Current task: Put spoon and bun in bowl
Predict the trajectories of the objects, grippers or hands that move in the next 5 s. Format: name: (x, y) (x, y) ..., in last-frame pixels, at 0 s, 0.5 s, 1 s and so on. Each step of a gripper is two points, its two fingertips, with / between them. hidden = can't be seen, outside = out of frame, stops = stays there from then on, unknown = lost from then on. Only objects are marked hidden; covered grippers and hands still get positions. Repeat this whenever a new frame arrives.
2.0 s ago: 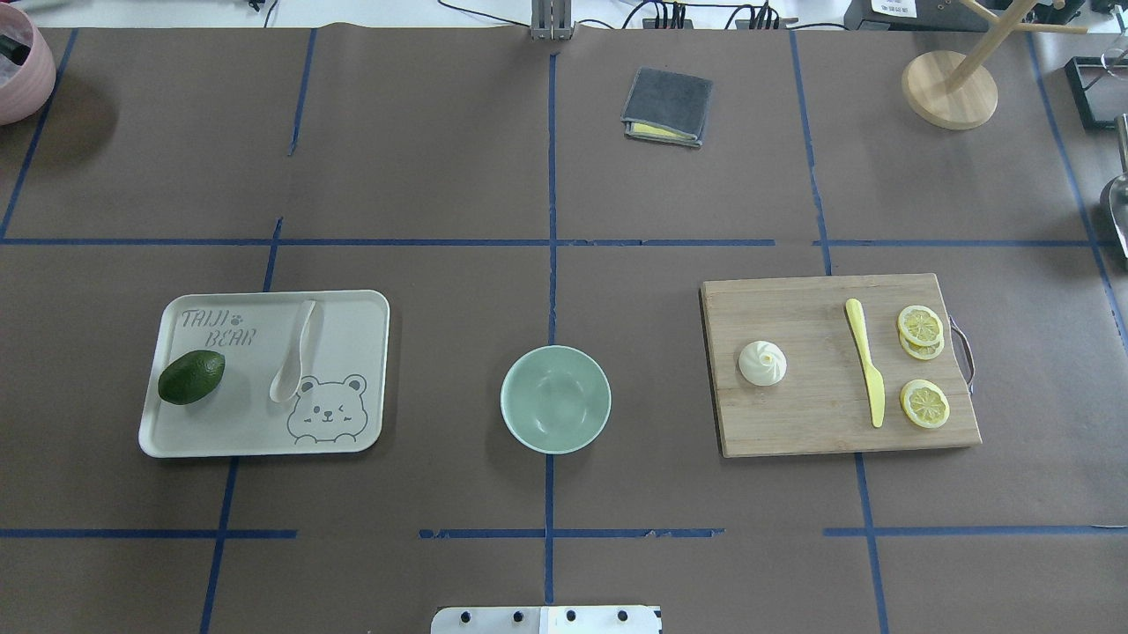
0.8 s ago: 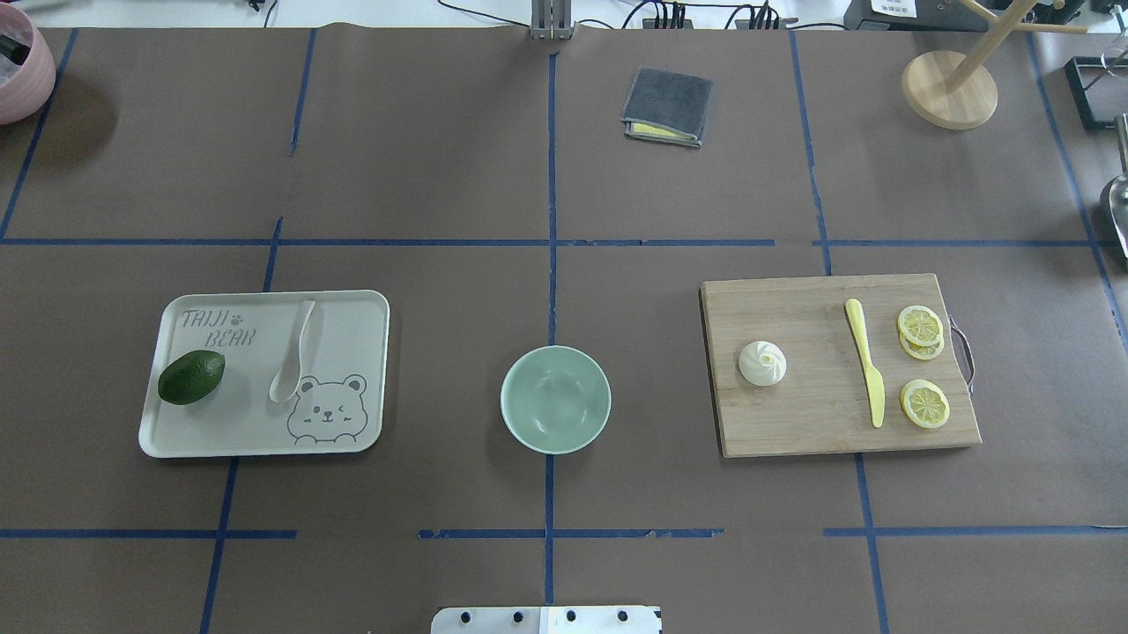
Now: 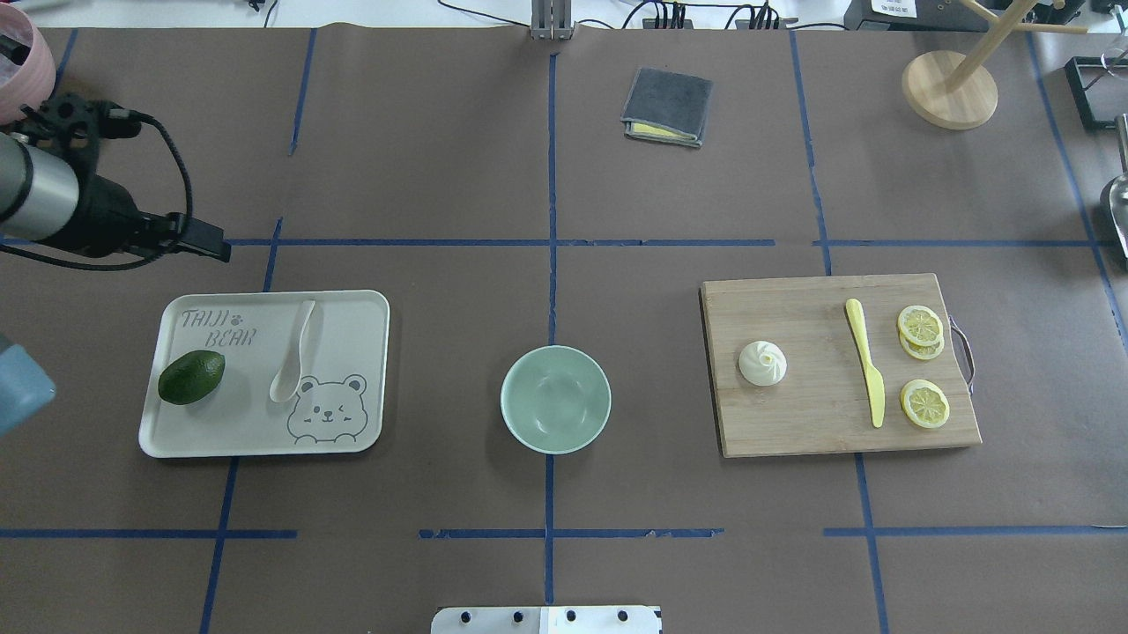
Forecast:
white ceramic spoon: (293, 356) (293, 356) (293, 356) (293, 356) (293, 356) (294, 355) (294, 354) (301, 337) (383, 289) (424, 273) (467, 286)
robot's left gripper: (158, 251)/(225, 255) (243, 288)/(308, 289) (264, 317)/(326, 317) (277, 327)/(330, 327) (286, 329)/(322, 329) (296, 330)/(310, 330) (290, 325)/(302, 325) (301, 285)/(313, 284) (372, 250)/(383, 245) (417, 237)/(428, 231) (453, 252)/(464, 245)
robot's right gripper: outside outside outside outside outside outside (1112, 179)/outside (998, 177)/(1066, 189) (876, 216)/(941, 228) (793, 278)/(858, 287) (748, 336)/(812, 339)

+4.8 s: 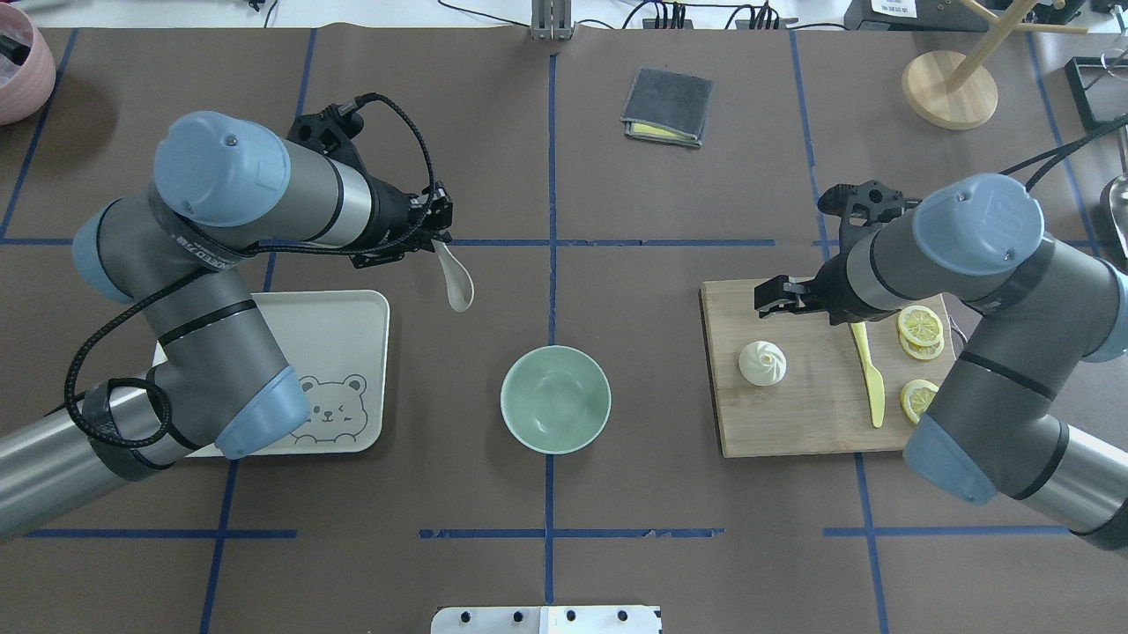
white ceramic spoon: (455, 276) (479, 297) (495, 313) (508, 329) (532, 352) (557, 377) stops
white steamed bun: (761, 363) (761, 363) (761, 363) (767, 352) (763, 341) (755, 330) (703, 336) (621, 357) (553, 401) (548, 408) (544, 416)
robot's left gripper: (437, 243)/(447, 236) (463, 262)/(473, 255) (479, 284)/(489, 277) (487, 297)/(498, 290) (518, 327)/(528, 320) (529, 344)/(554, 326) (469, 324)/(529, 291) (379, 258)/(448, 239) (258, 189)/(331, 182) (153, 157)/(229, 162) (50, 130)/(129, 146)
robot's right gripper: (763, 311)/(827, 317) (737, 358)/(801, 359) (734, 372)/(784, 372) (750, 362)/(779, 362) (757, 350)/(764, 350) (747, 342)/(753, 342) (697, 329)/(704, 330) (614, 364)/(621, 364) (557, 402)/(565, 402) (522, 400)/(579, 404) (516, 386)/(589, 392)

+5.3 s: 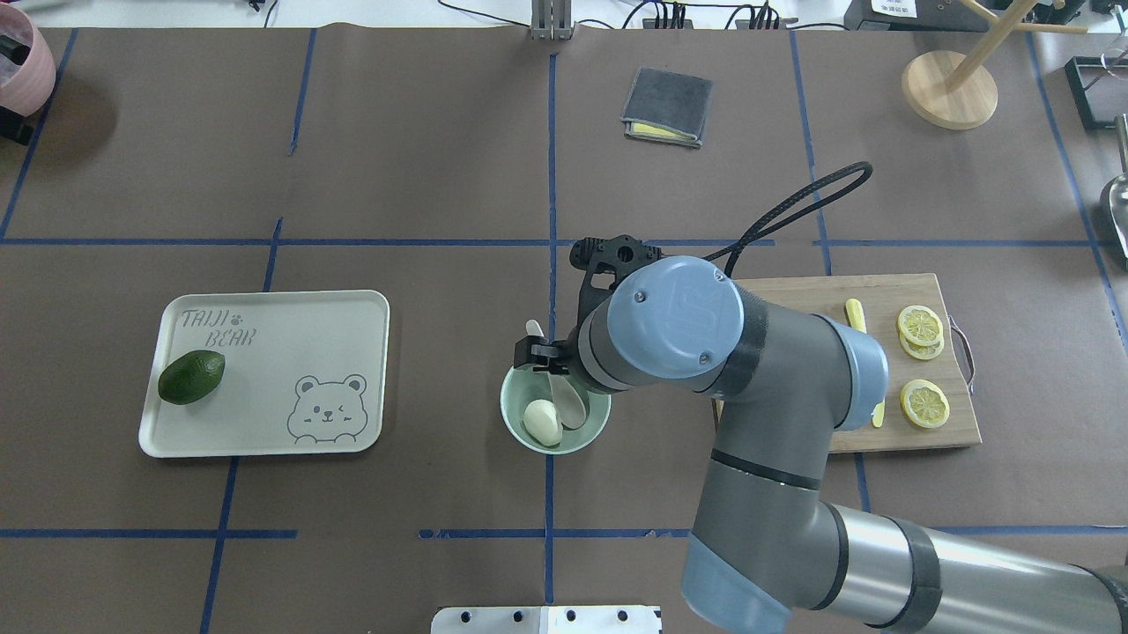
robot's left gripper: outside/(25, 135) outside outside outside outside outside outside outside outside outside outside
robot's right gripper: (538, 365)/(612, 372) (651, 300)/(728, 302) (812, 230)/(887, 223) (1016, 206)/(1088, 192) outside outside outside outside stops

